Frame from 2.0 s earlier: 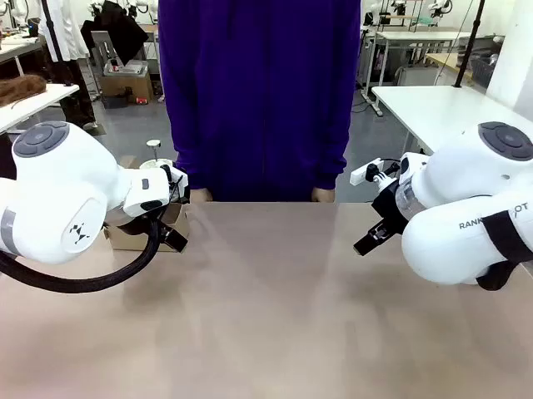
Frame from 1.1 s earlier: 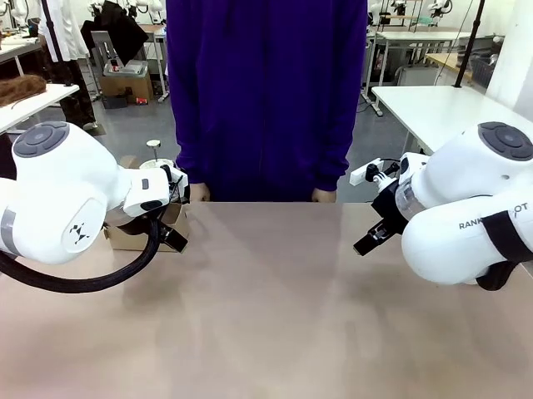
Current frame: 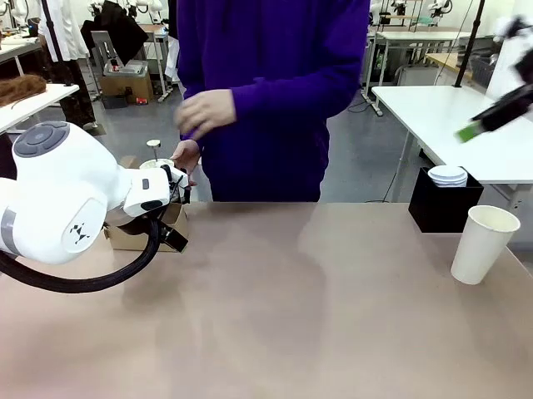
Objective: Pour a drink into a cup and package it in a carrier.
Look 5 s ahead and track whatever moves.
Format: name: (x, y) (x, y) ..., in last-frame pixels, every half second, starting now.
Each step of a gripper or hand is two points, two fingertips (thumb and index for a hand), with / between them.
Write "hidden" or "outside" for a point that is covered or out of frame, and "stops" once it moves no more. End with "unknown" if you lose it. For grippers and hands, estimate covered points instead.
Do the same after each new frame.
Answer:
glass French press: (160, 190) (160, 190) (160, 190) (160, 190) (160, 190) (160, 190) (160, 190) (160, 190) (160, 190) (168, 176) (182, 152)
hand on the left: (172, 159)/(181, 172) (166, 158)/(179, 170) (166, 158)/(179, 169) (166, 159)/(178, 169) (167, 159)/(178, 169) (168, 160)/(178, 170) (168, 161)/(178, 170) (169, 161)/(179, 170) (170, 162)/(180, 170) (175, 146)/(181, 155) (182, 120)/(183, 130)
hand on the right: (192, 139)/(177, 126) (152, 150)/(133, 153) (150, 152)/(129, 155) (148, 154)/(126, 156) (149, 156)/(127, 156) (152, 159)/(132, 158) (155, 162)/(135, 160) (156, 164)/(137, 162) (157, 165)/(137, 163) (166, 148)/(147, 145) (183, 119)/(164, 116)
robot's right gripper: (466, 127)/(449, 139) outside (527, 178)/outside outside outside (531, 215)/outside (512, 222)/(520, 244) (496, 228)/(503, 250) (487, 233)/(495, 255) (468, 237)/(477, 259) (455, 239)/(462, 257)

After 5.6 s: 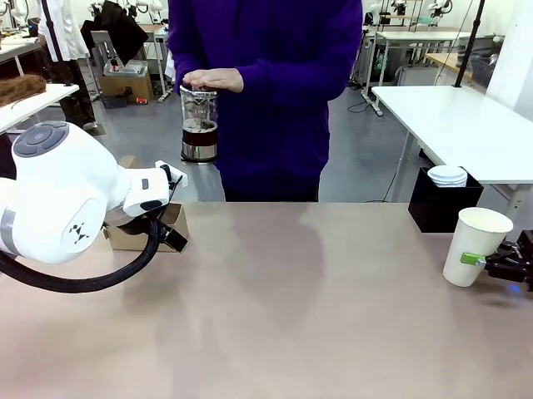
glass French press: (199, 125) (196, 129) (218, 125) (245, 123) (271, 127) (296, 138) (299, 144) (300, 147) stops
white paper cup: (475, 247) (448, 218) (380, 198) (341, 196) (331, 196) stops
hand on the left: (191, 88)/(184, 99) (189, 91)/(182, 101) (208, 88)/(202, 102) (235, 87)/(230, 105) (262, 90)/(257, 111) (290, 107)/(283, 120) (304, 115)/(296, 126) (313, 120)/(304, 128) (318, 121)/(309, 129) (318, 120)/(309, 129) (316, 120)/(305, 130)
hand on the right: (202, 86)/(184, 81) (200, 88)/(181, 84) (226, 86)/(206, 80) (260, 85)/(242, 78) (291, 89)/(275, 80) (301, 92)/(314, 108) (313, 103)/(332, 126) (317, 111)/(340, 137) (318, 114)/(341, 142) stops
robot's right gripper: (455, 239)/(462, 257) (439, 213)/(444, 232) (362, 189)/(360, 206) (321, 192)/(317, 206) stops

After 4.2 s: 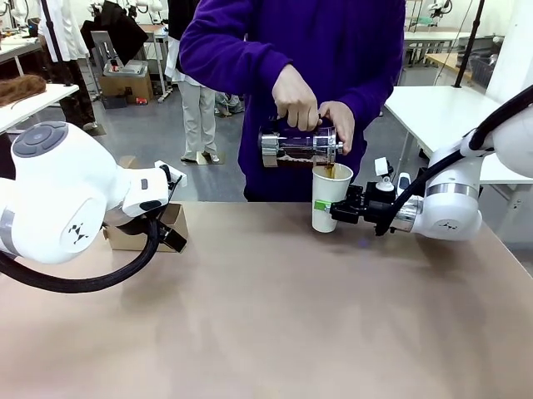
glass French press: (300, 147) (300, 149) (293, 151) (262, 155) (230, 158) (204, 167) (179, 177) (155, 188) stops
hand on the left: (320, 121)/(311, 129) (317, 120)/(307, 130) (307, 120)/(296, 131) (266, 121)/(256, 135) (224, 121)/(215, 139) (200, 133)/(196, 149) (180, 147)/(183, 160) (161, 161)/(169, 171) (217, 197)/(212, 207) (234, 201)/(229, 211) (254, 191)/(251, 202)
hand on the right: (320, 115)/(342, 143) (317, 114)/(341, 140) (307, 114)/(330, 136) (273, 117)/(276, 127) (238, 119)/(222, 119) (227, 129)/(215, 129) (221, 141)/(219, 143) (216, 152)/(223, 158) (310, 168)/(317, 175) (391, 150)/(405, 153) (419, 145)/(436, 149)

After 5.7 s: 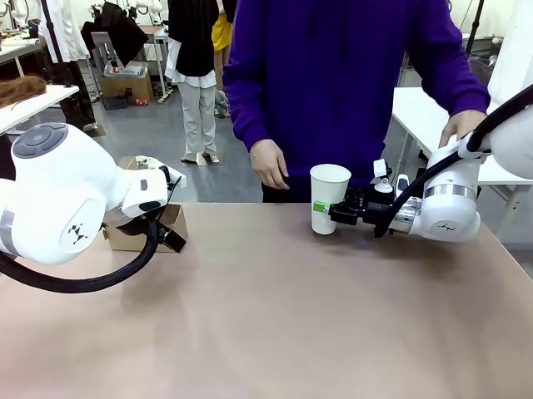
hand on the left: (286, 175)/(287, 189) (290, 181)/(293, 193) (294, 186)/(298, 198) (300, 187)/(308, 208) (307, 186)/(317, 215) (312, 184)/(318, 213) (310, 187)/(316, 214) (303, 194)/(313, 216) (258, 187)/(261, 196) (198, 189)/(196, 198) (148, 154)/(158, 165)
hand on the right: (441, 146)/(458, 155) (436, 150)/(452, 158) (431, 154)/(446, 162) (377, 155)/(385, 167) (322, 158)/(323, 174) (316, 163)/(317, 180) (313, 159)/(323, 174) (314, 148)/(337, 161) (359, 171)/(364, 181) (341, 180)/(346, 190) outside

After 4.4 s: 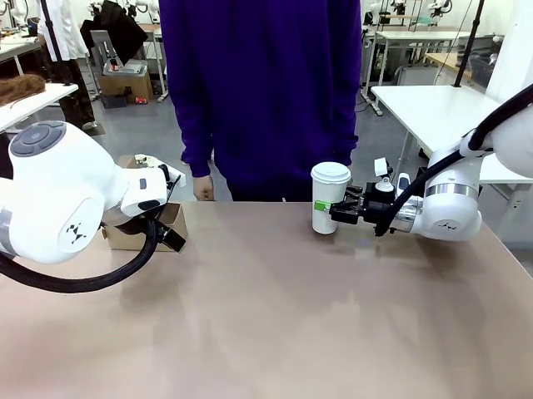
glass French press: (155, 188) (155, 188) (157, 180) (266, 164) (355, 125) hidden hidden hidden hidden hidden hidden
white paper cup: (328, 199) (328, 199) (330, 172) (340, 122) (347, 110) stops
white plastic lid: (331, 172) (331, 172) (332, 142) (343, 80) (351, 63) stops
hand on the left: (212, 198)/(207, 206) (146, 155)/(156, 166) (157, 150)/(167, 160) (254, 143)/(256, 154) (339, 106)/(340, 117) (396, 78)/(395, 90) outside outside outside outside outside
robot's left gripper: (182, 248)/(154, 230) (182, 248)/(154, 230) (182, 248)/(154, 230) (182, 248)/(154, 230) (182, 248)/(154, 230) (182, 248)/(154, 230) (182, 248)/(154, 230) (175, 234)/(145, 218) (160, 182)/(120, 171) (146, 157)/(105, 153) (146, 162)/(106, 160)
robot's right gripper: (320, 192)/(315, 204) (320, 192)/(315, 204) (320, 164)/(315, 176) (324, 114)/(323, 126) (334, 104)/(333, 112) stops

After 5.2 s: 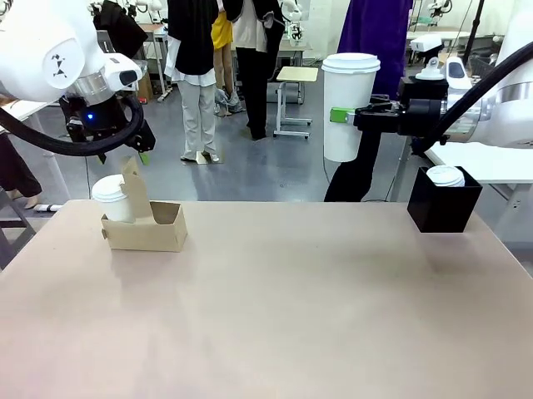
cardboard cup carrier: (144, 219) (144, 219) (144, 219) (144, 219) (144, 219) (144, 219) (145, 215) (160, 212) (193, 219) (230, 245) (253, 263)
white lidded paper cup: (119, 209) (119, 209) (119, 209) (119, 209) (119, 209) (119, 209) (120, 203) (133, 198) (164, 204) (201, 229) (225, 248)
hand on the left: outside (325, 114)/(323, 120) (302, 119)/(299, 125) (261, 124)/(259, 129) (253, 126)/(252, 131) (251, 127)/(249, 132) (237, 133)/(234, 138) (224, 144)/(221, 150) (223, 154)/(219, 160) (232, 160)/(227, 165) outside
hand on the right: outside outside outside outside outside outside outside (314, 141)/(313, 148) (317, 147)/(314, 154) (331, 168)/(327, 174) (336, 176)/(331, 184)
robot's left gripper: (147, 161)/(107, 159) (147, 159)/(107, 157) (152, 171)/(113, 168) (141, 177)/(131, 176) (140, 175)/(132, 175) (134, 175)/(134, 175) (137, 173)/(136, 173) (148, 149)/(147, 149) (182, 154)/(181, 154) (226, 184)/(225, 184) (254, 217)/(254, 217)

